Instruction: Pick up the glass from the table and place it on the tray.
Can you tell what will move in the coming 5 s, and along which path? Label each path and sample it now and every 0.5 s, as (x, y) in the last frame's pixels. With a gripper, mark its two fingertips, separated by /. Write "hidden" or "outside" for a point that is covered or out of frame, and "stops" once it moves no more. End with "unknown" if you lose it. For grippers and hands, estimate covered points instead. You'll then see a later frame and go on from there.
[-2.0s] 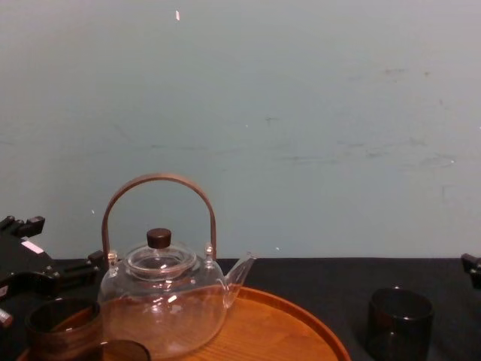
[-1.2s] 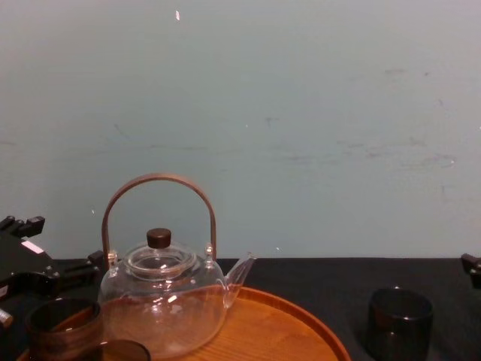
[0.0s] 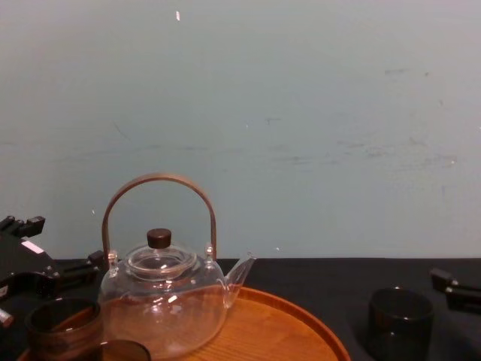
right gripper: (434, 277)/(479, 244) (417, 333)/(476, 284) (417, 359)/(473, 333) outside outside outside outside outside outside outside outside

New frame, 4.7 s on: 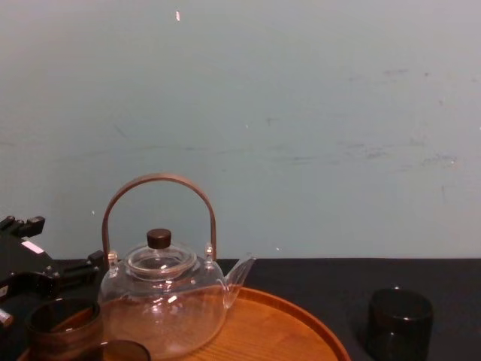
dark tinted glass: hidden hidden hidden (391, 359) (316, 359) (273, 359) (229, 359) (227, 359) (225, 359) hidden hidden
right gripper: outside outside outside (363, 359)/(410, 352) (286, 359)/(333, 345) (244, 359)/(290, 349) (201, 359)/(247, 353) (198, 359)/(244, 359) (196, 359)/(243, 359) (191, 359)/(244, 359) (193, 343)/(254, 309)

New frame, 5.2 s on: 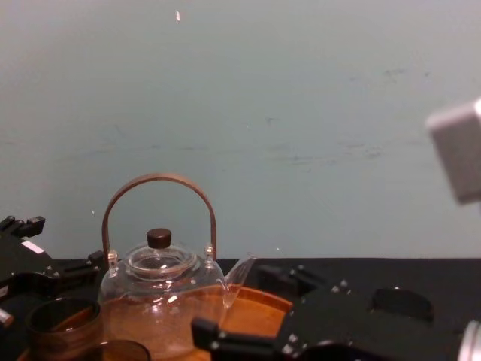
right gripper: (196, 331)/(260, 276) (295, 313)/(355, 263) (351, 315)/(407, 266) (378, 329)/(433, 282) (408, 348)/(462, 304) (445, 354)/(478, 315) (460, 346)/(479, 312) (458, 335)/(479, 306) (455, 330)/(479, 305) (434, 321)/(473, 300) (416, 311)/(464, 292)

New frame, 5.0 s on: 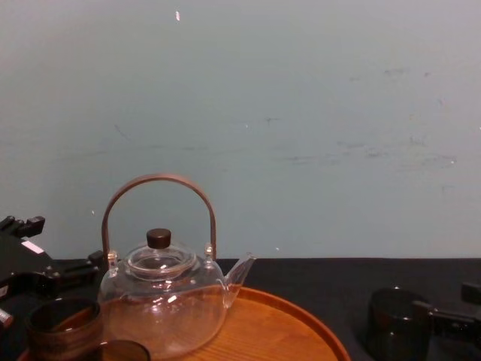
dark tinted glass: (400, 326) (400, 326) (400, 326) (401, 324) (402, 323) (402, 322) (391, 315) (342, 301) (307, 300) (293, 318) (280, 336)
right gripper: (416, 311)/(464, 292) (403, 314)/(452, 296) (383, 315)/(431, 296) (375, 318)/(422, 298) (371, 321)/(417, 300) (371, 320)/(415, 300) (361, 312)/(405, 292) (313, 300)/(356, 276) (278, 299)/(321, 272) (263, 317)/(307, 287) (249, 334)/(293, 302)

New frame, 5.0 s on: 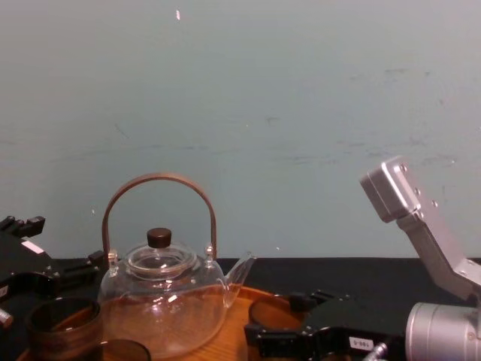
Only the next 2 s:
right gripper: (249, 334)/(293, 302) (292, 308)/(338, 278) (335, 282)/(383, 254) (379, 256)/(428, 231) (379, 257)/(429, 232)

